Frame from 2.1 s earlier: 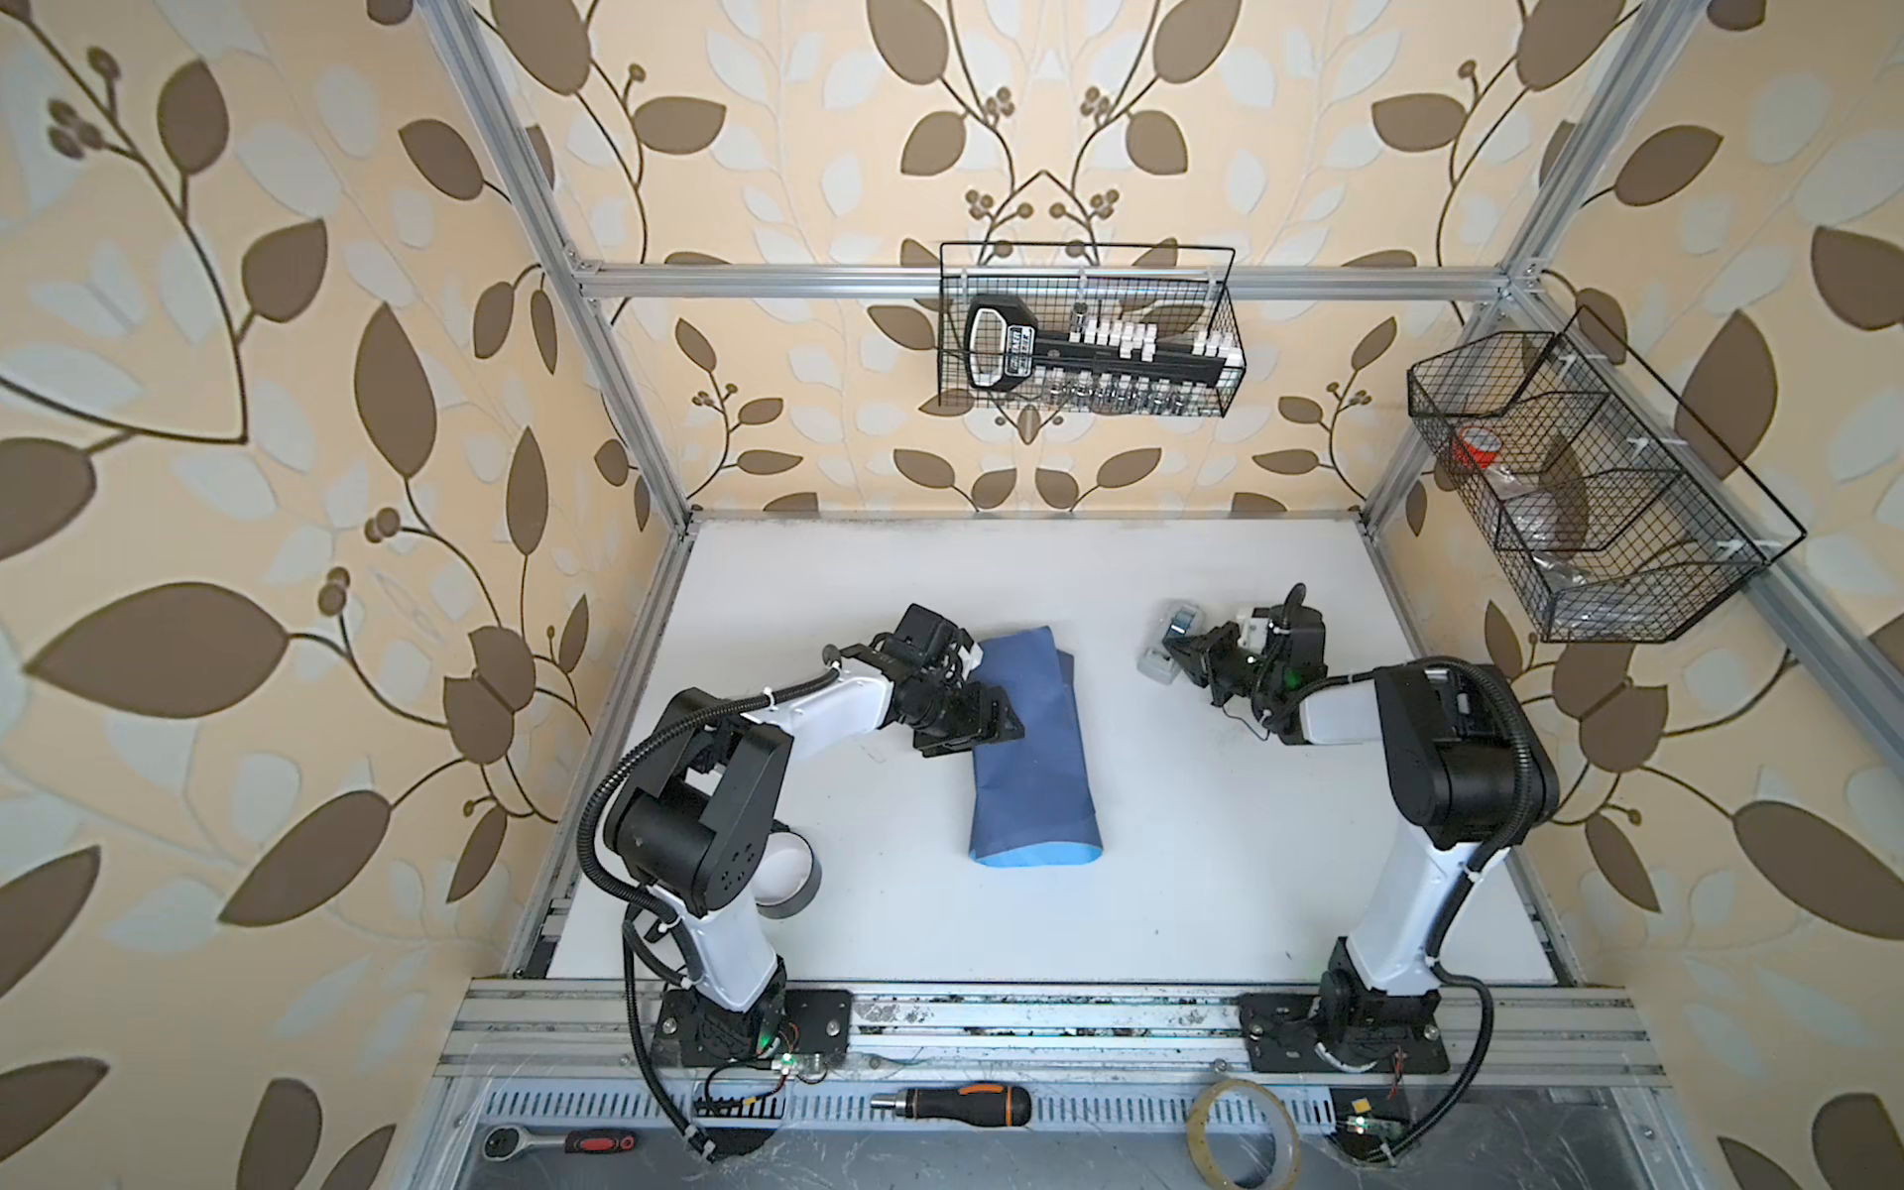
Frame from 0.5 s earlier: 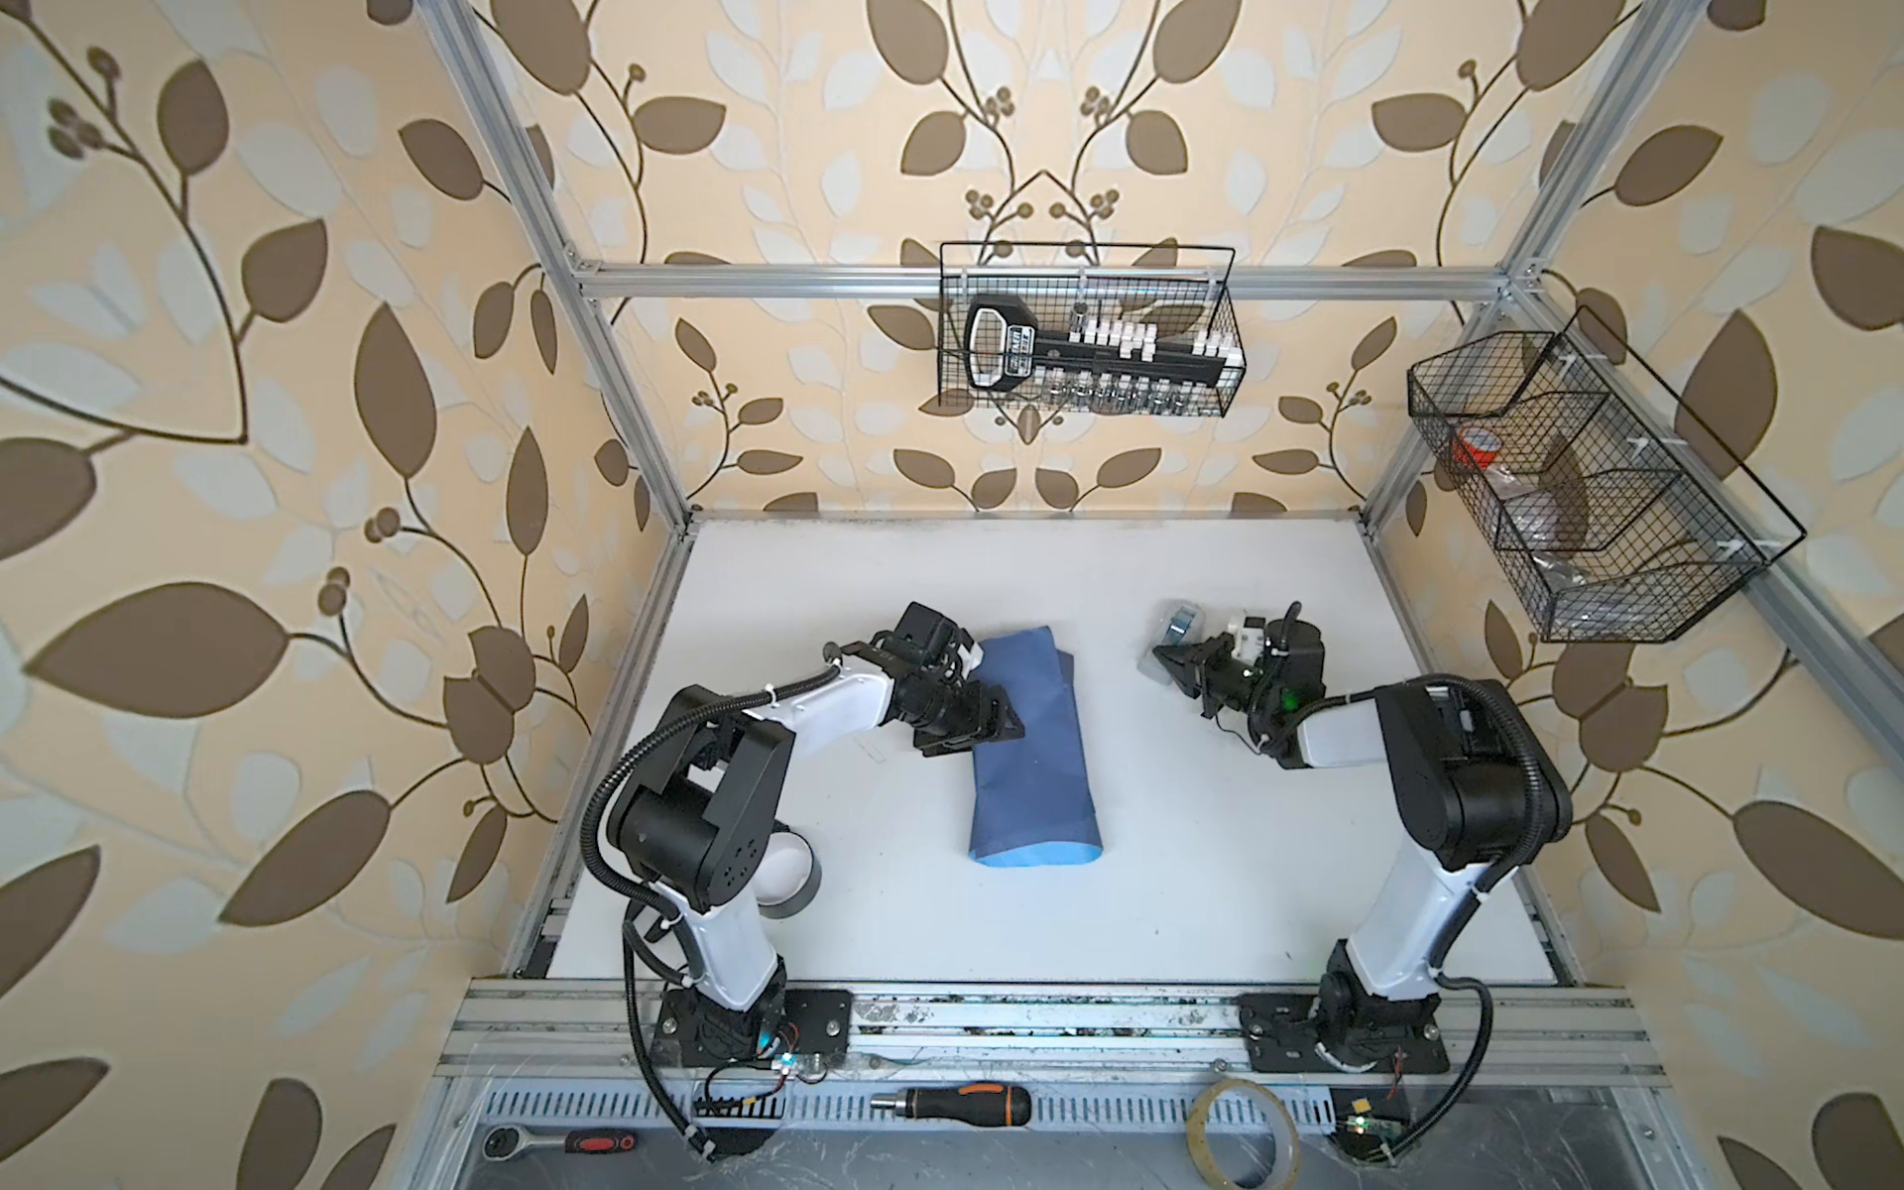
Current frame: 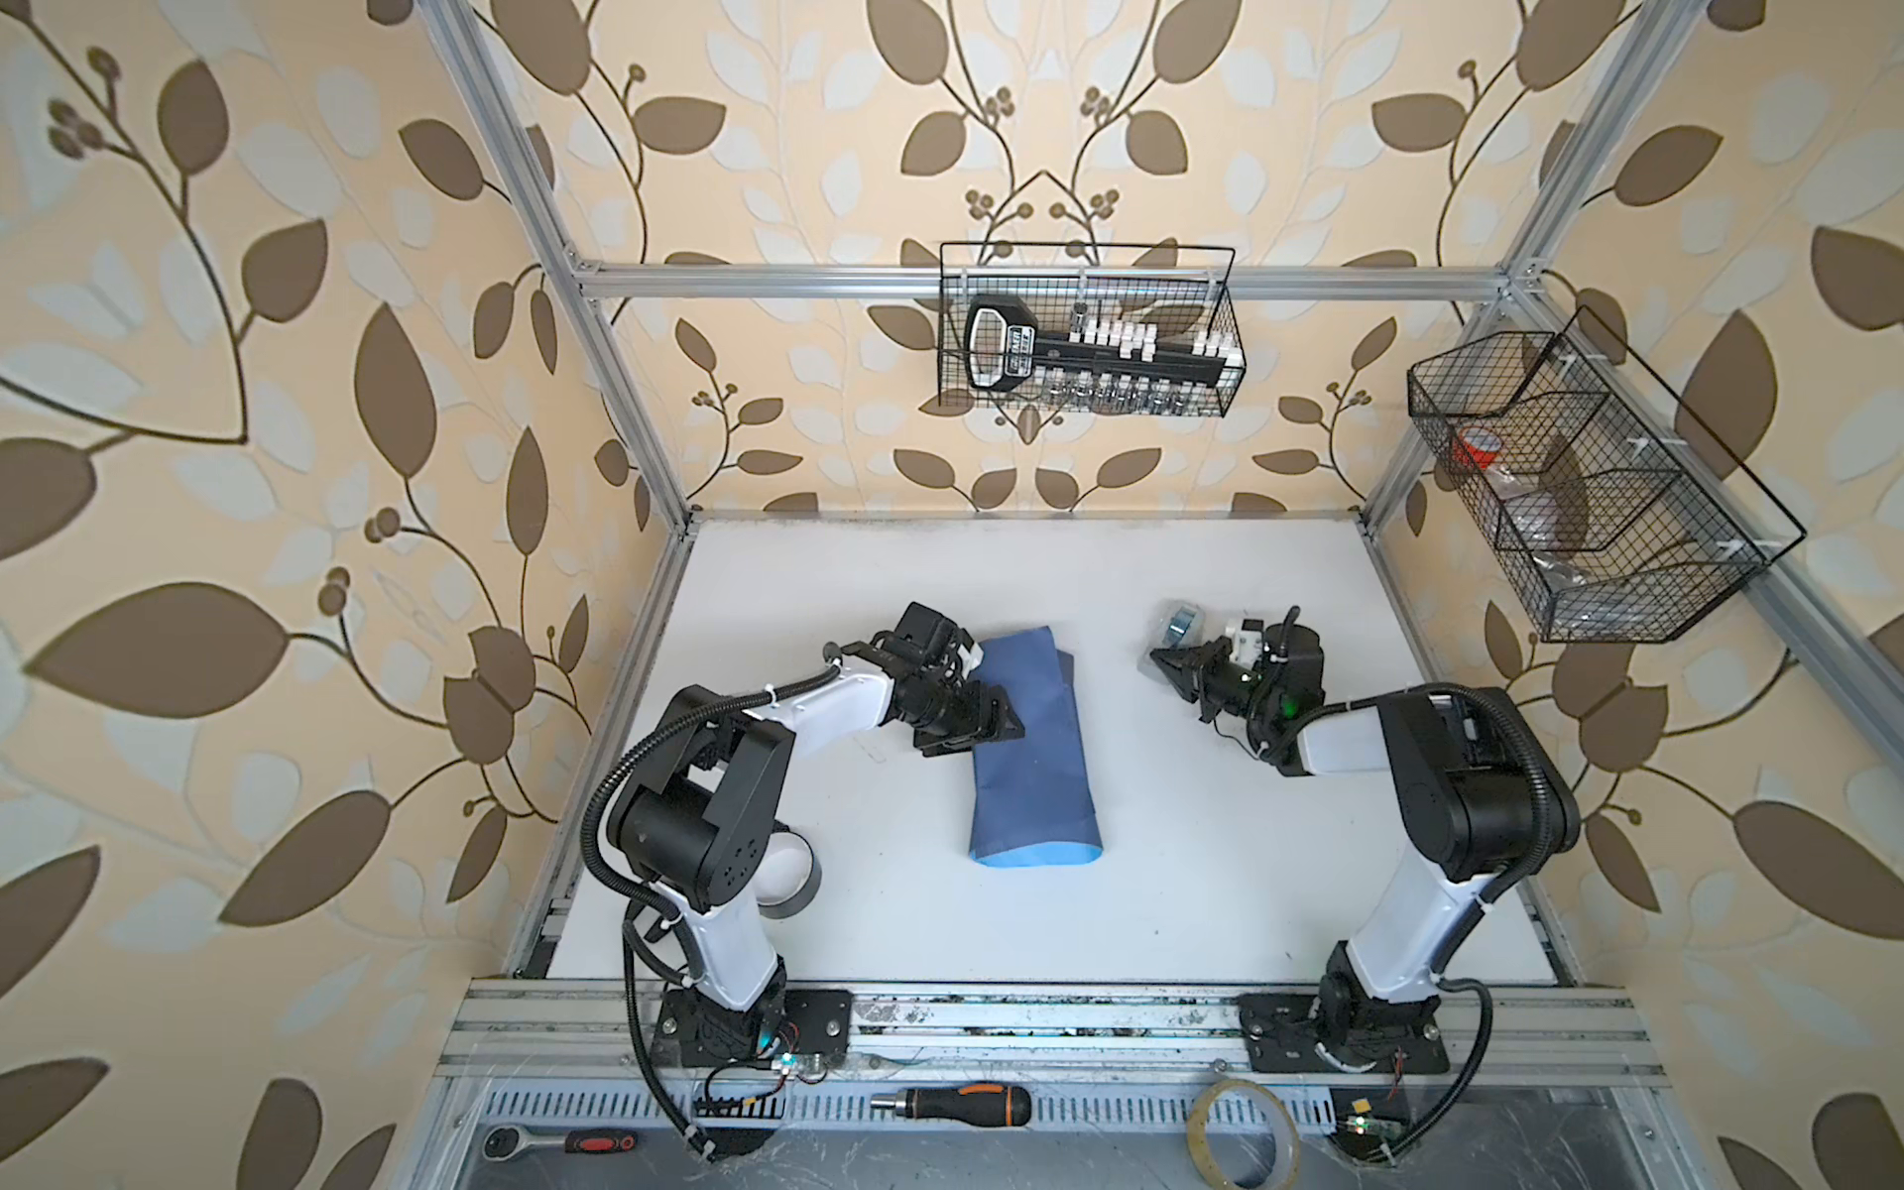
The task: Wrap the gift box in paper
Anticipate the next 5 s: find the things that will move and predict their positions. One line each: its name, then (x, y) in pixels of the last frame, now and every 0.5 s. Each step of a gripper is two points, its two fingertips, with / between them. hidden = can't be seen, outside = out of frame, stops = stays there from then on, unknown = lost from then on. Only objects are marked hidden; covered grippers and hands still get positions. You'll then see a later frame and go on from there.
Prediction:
right gripper: (1148, 657)/(1151, 652) (1145, 663)/(1148, 657) (1145, 674)/(1148, 668) (1145, 675)/(1148, 669) (1150, 679)/(1152, 674) (1160, 688)/(1163, 682) (1172, 696)/(1175, 690) (1111, 717)/(1114, 709) (1074, 725)/(1077, 716) stops

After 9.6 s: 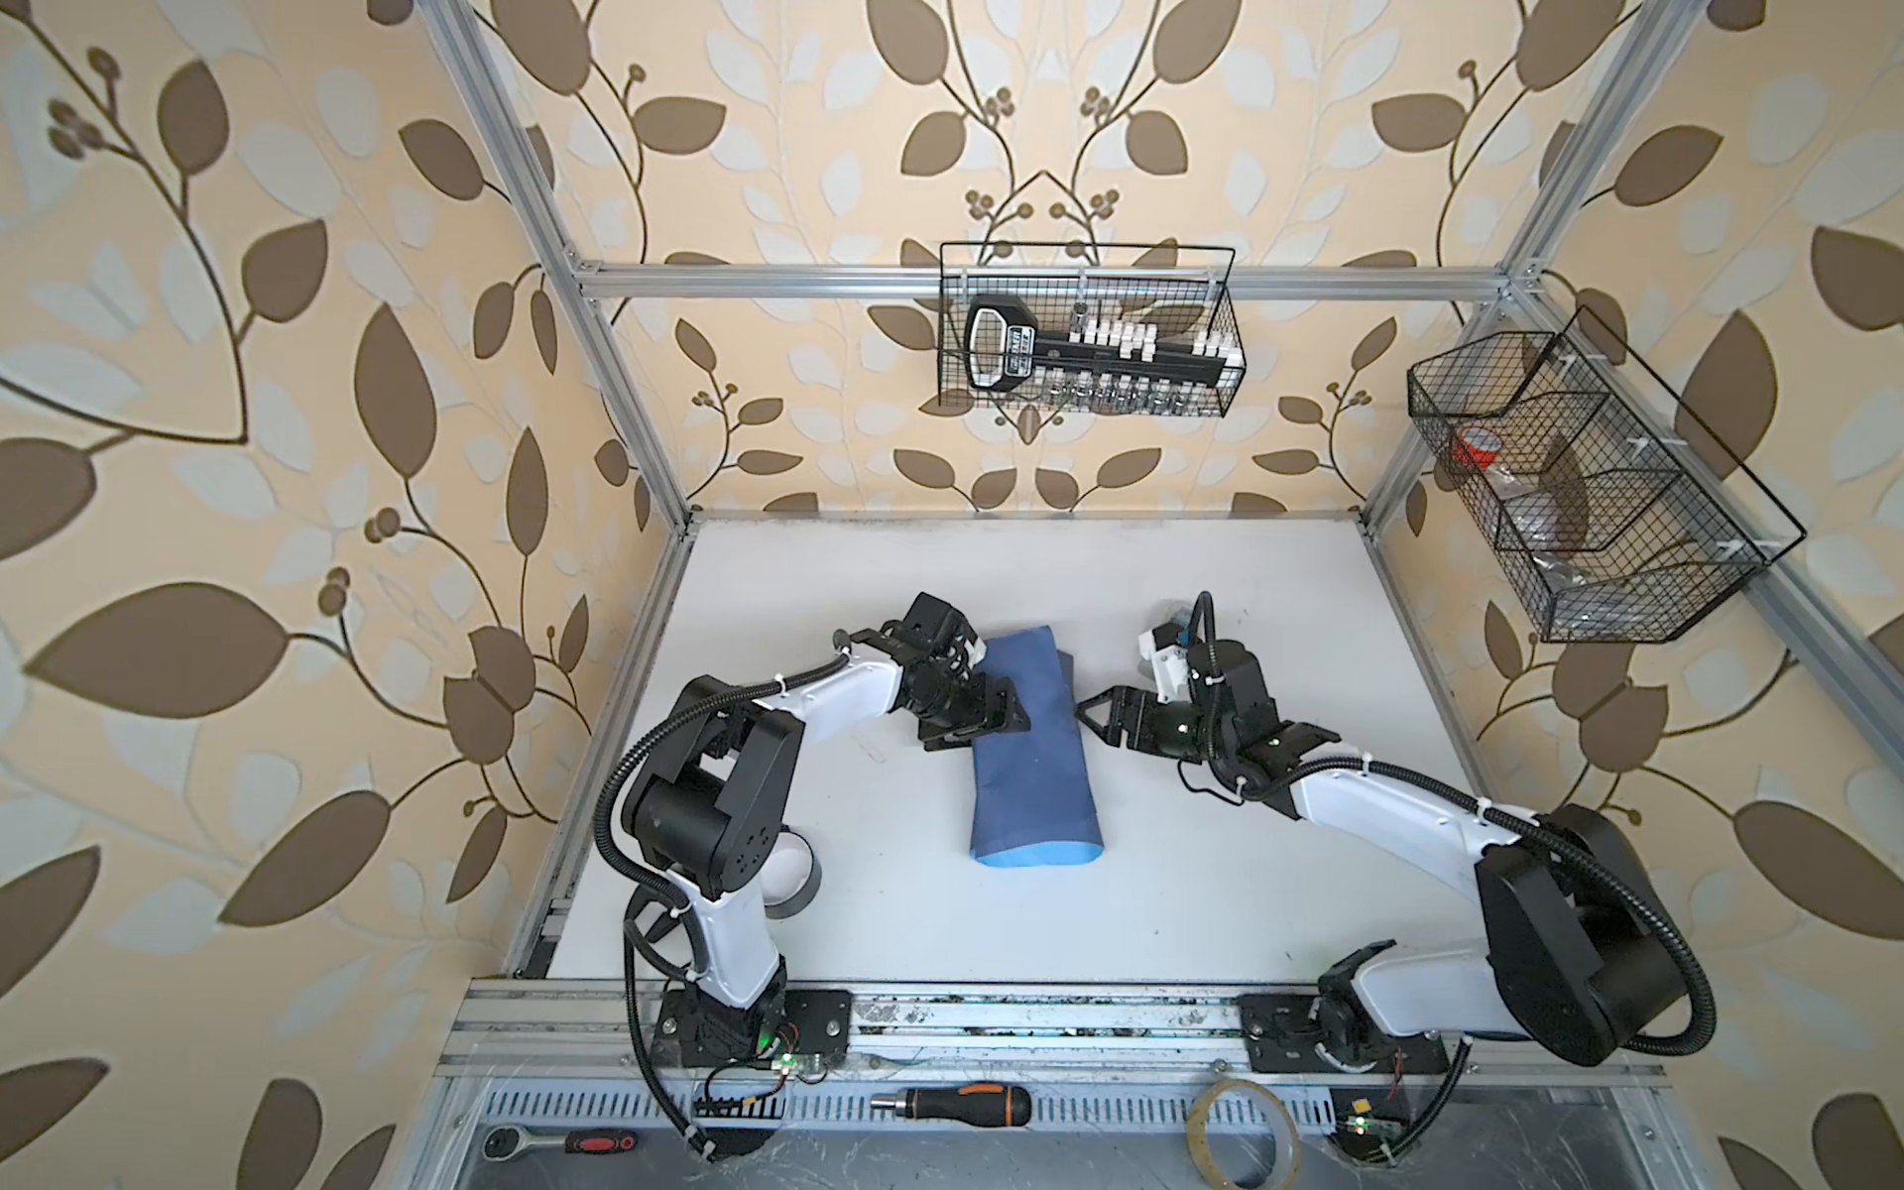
left gripper: (1029, 726)/(1014, 696) (1016, 731)/(1001, 704) (1013, 722)/(998, 695) (1018, 739)/(1006, 713) (1013, 798)/(1006, 773) (1009, 806)/(1007, 778) (1004, 814)/(1008, 784) stops
right gripper: (1077, 714)/(1080, 702) (1058, 738)/(1063, 726) (1047, 735)/(1053, 723) (1047, 743)/(1052, 729) (1052, 797)/(1053, 780) (1062, 804)/(1060, 781) (1073, 810)/(1066, 782) stops

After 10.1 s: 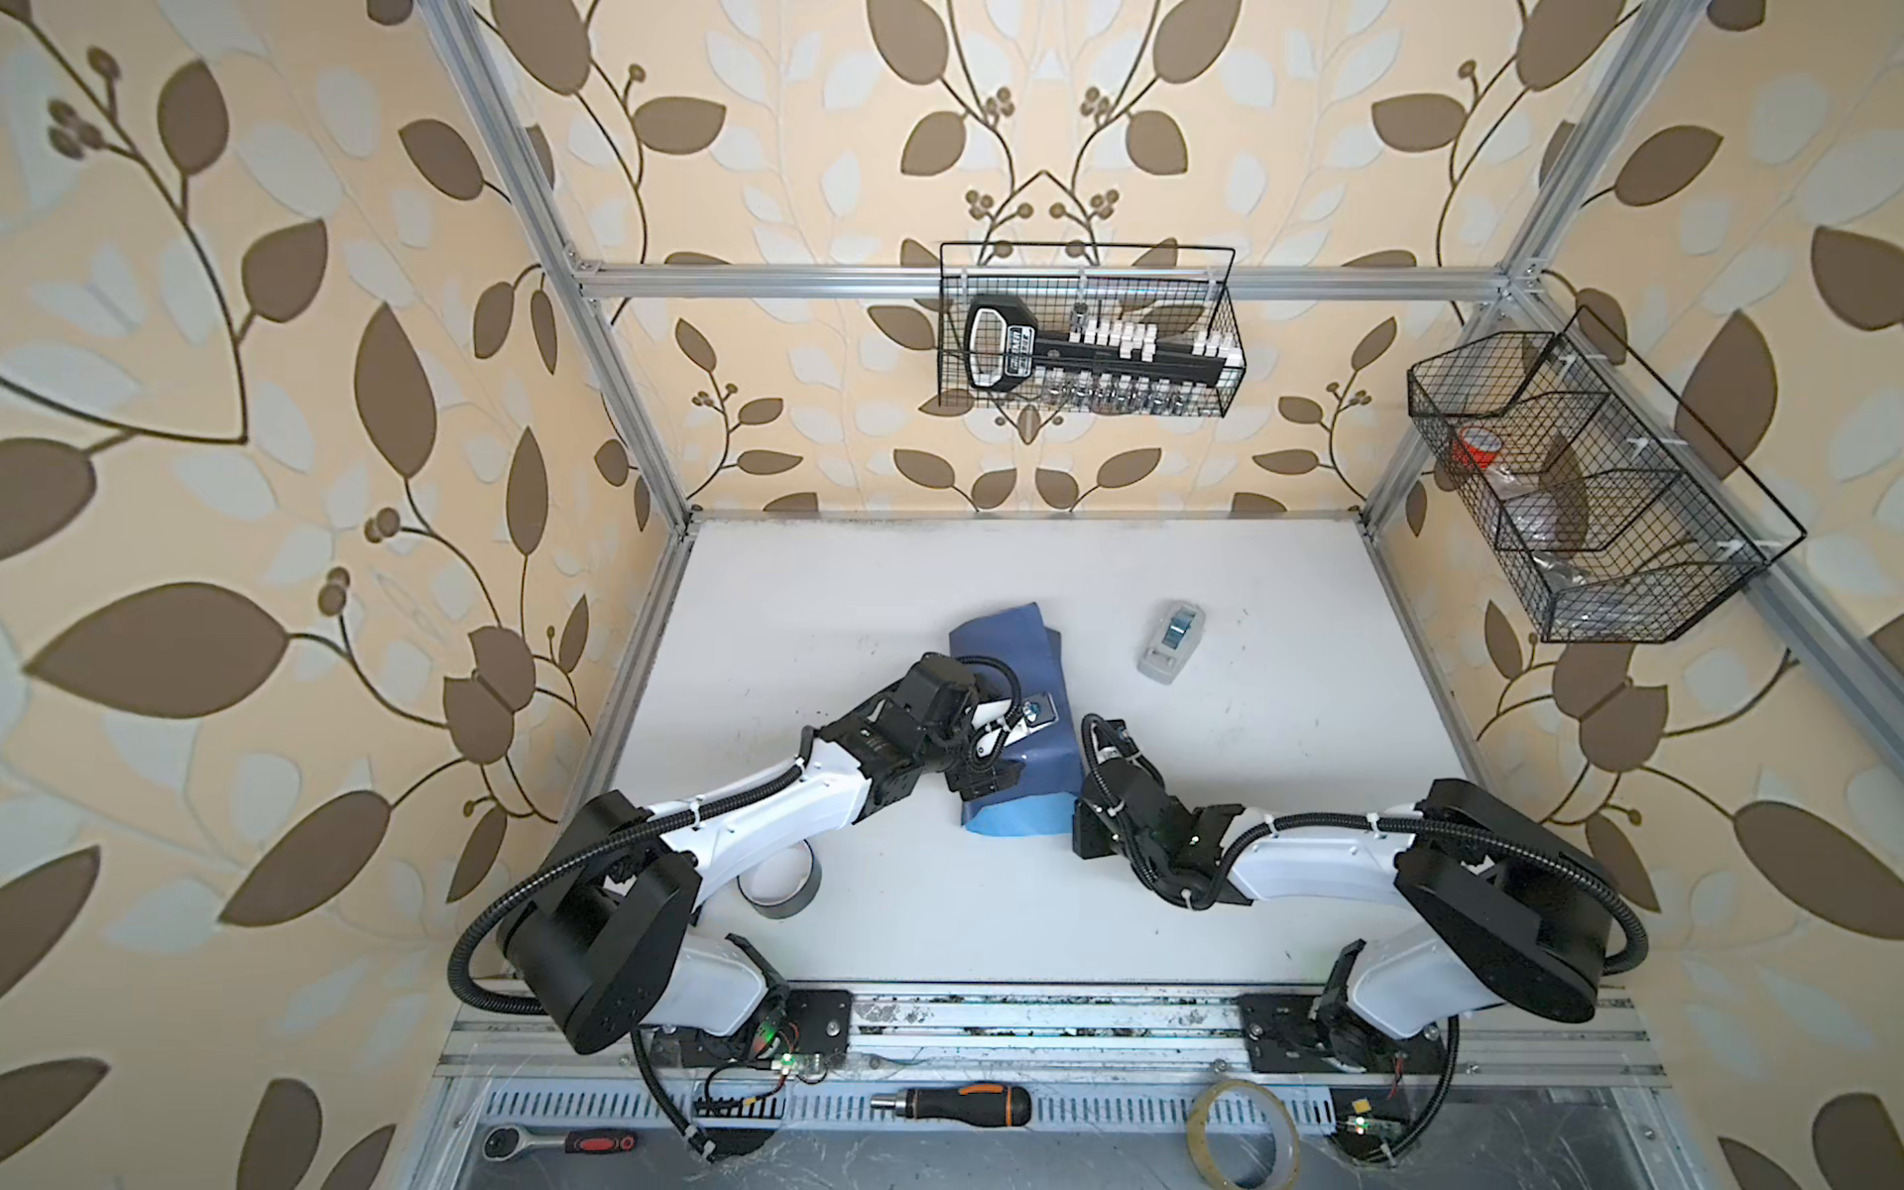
right gripper: (1077, 845)/(1074, 809) (1077, 845)/(1074, 809) (1080, 833)/(1074, 794) (1084, 827)/(1080, 790) (1089, 821)/(1086, 785) (1074, 801)/(1071, 780) (1064, 788)/(1063, 775) stops

